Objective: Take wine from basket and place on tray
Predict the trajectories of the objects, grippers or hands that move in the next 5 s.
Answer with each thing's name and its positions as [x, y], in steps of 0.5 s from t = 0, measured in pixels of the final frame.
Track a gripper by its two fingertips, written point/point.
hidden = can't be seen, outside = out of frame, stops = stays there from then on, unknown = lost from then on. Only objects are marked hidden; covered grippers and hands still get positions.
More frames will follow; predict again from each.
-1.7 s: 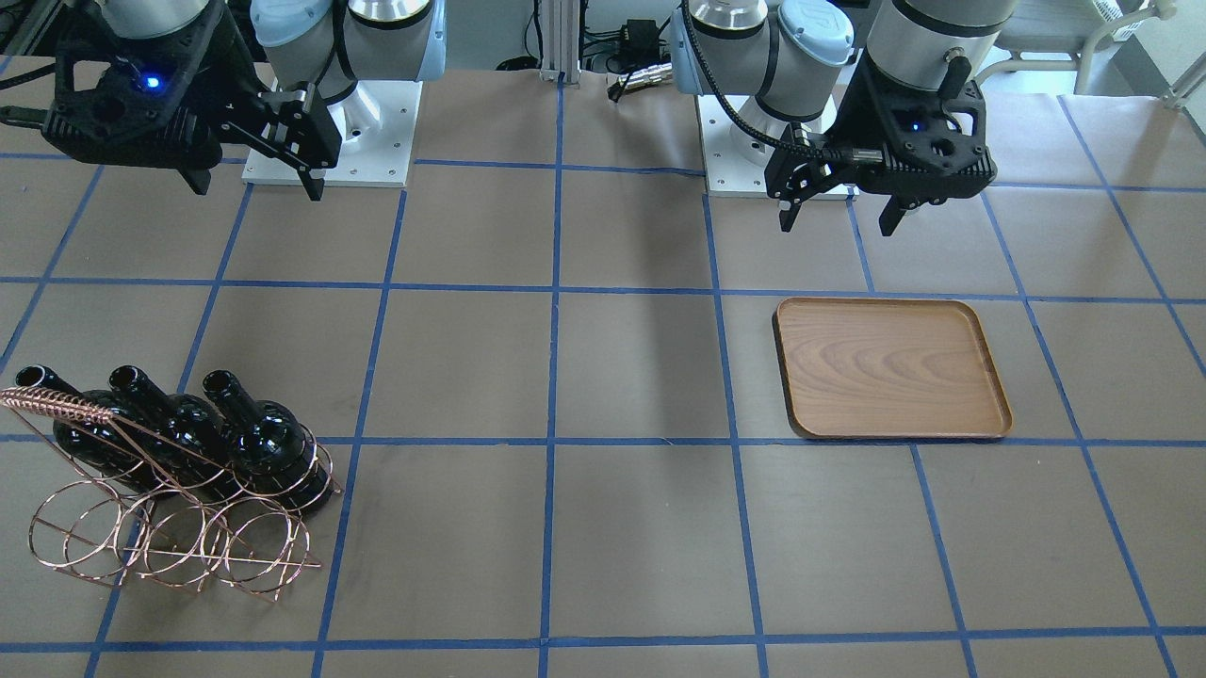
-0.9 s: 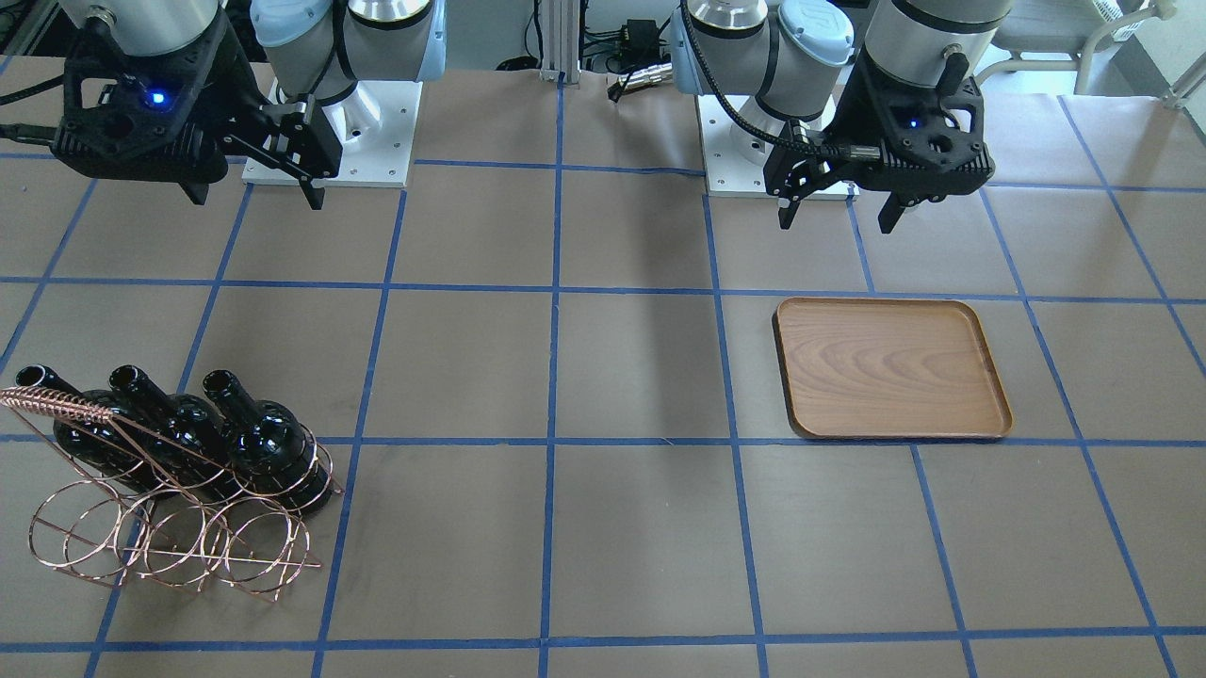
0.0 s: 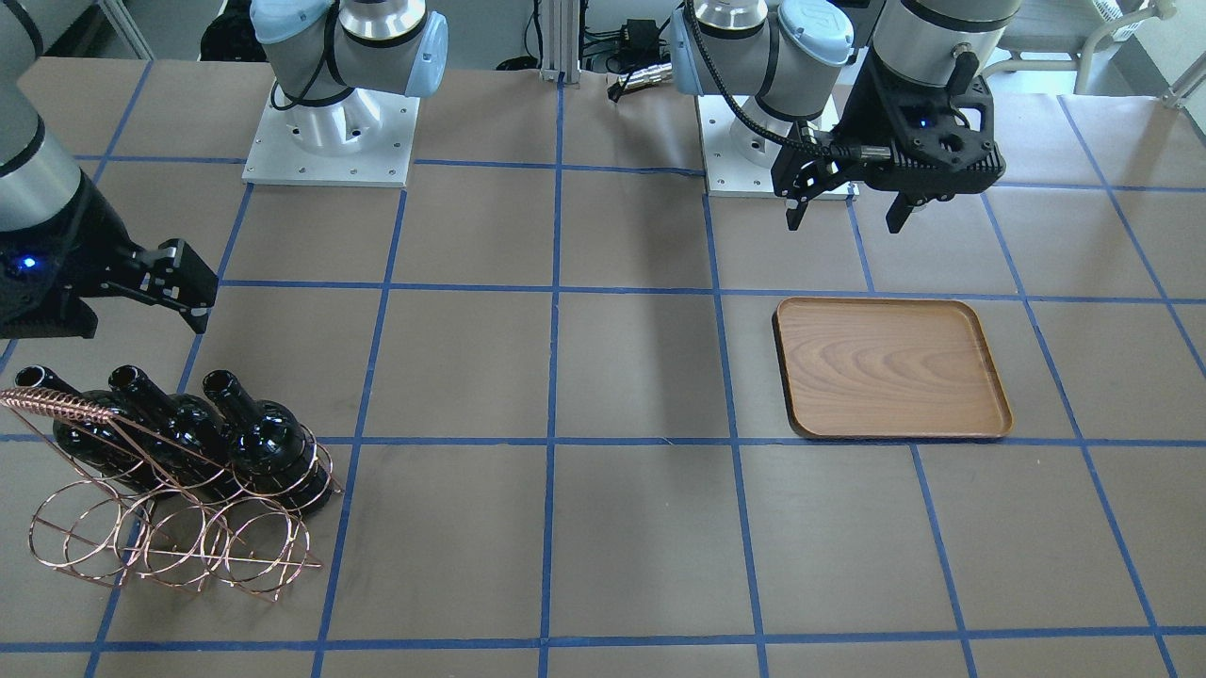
dark wine bottle: [181, 433] [181, 433] [181, 433] [180, 434] [180, 434] [179, 435] [261, 395] [361, 346] [462, 297] [556, 317] [632, 338]
robot's left gripper: [888, 221]/[796, 221] [889, 220]/[798, 220] [889, 219]/[798, 219] [891, 219]/[799, 219] [889, 219]/[799, 219] [889, 219]/[798, 219] [898, 213]/[806, 215] [904, 212]/[812, 214] [908, 213]/[816, 215] stops
robot's right gripper: [201, 321]/[98, 325] [194, 374]/[99, 380] [189, 385]/[113, 391] [184, 393]/[116, 398] [182, 401]/[125, 406] [159, 405]/[124, 408] [104, 349]/[63, 352] [190, 222]/[149, 222] [452, 230]/[417, 225] [608, 275]/[578, 269] [650, 294]/[623, 289]

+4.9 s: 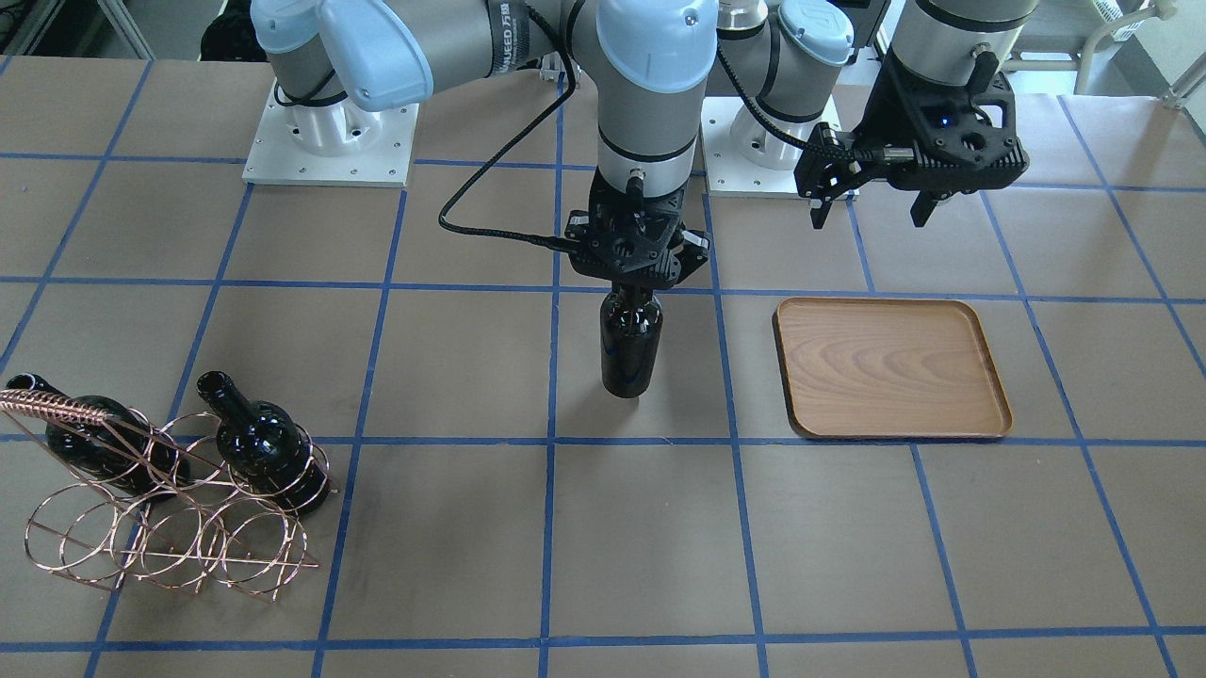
dark wine bottle: [631, 337] [637, 340] [643, 344] [648, 347] [648, 347] [648, 347] [648, 347] [648, 347] [648, 347] [657, 347] [684, 349]
robot's left gripper: [914, 214]/[822, 218] [916, 213]/[824, 217] [916, 215]/[824, 219] [898, 230]/[807, 233] [794, 238]/[706, 229] [727, 251]/[647, 236] [710, 280]/[636, 264] [697, 294]/[637, 281] [698, 286]/[645, 274] [686, 284]/[657, 278] [697, 286]/[670, 281]
robot's right gripper: [645, 290]/[617, 285] [673, 299]/[629, 291] [644, 305]/[559, 302] [378, 285]/[274, 288] [287, 256]/[177, 256] [283, 251]/[171, 250] [289, 252]/[178, 253] stops

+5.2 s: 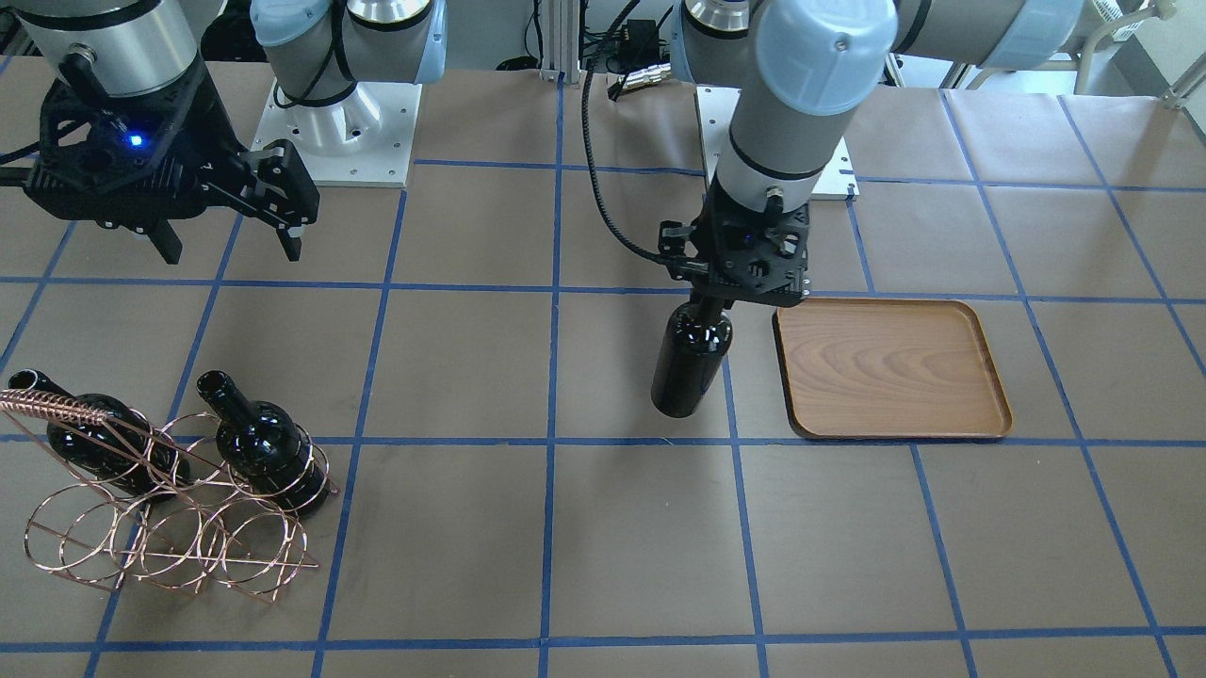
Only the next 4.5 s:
dark wine bottle: [693, 350] [807, 342] [892, 334] [903, 329] [913, 325] stops
robot's left gripper: [734, 287]/[706, 284] [881, 282]/[850, 282] [954, 263]/[925, 263] [989, 257]/[962, 257] [990, 257]/[964, 257] [1003, 258]/[956, 259] [1043, 247]/[962, 252] [986, 214]/[891, 217] [916, 190]/[819, 188] [895, 191]/[800, 186]

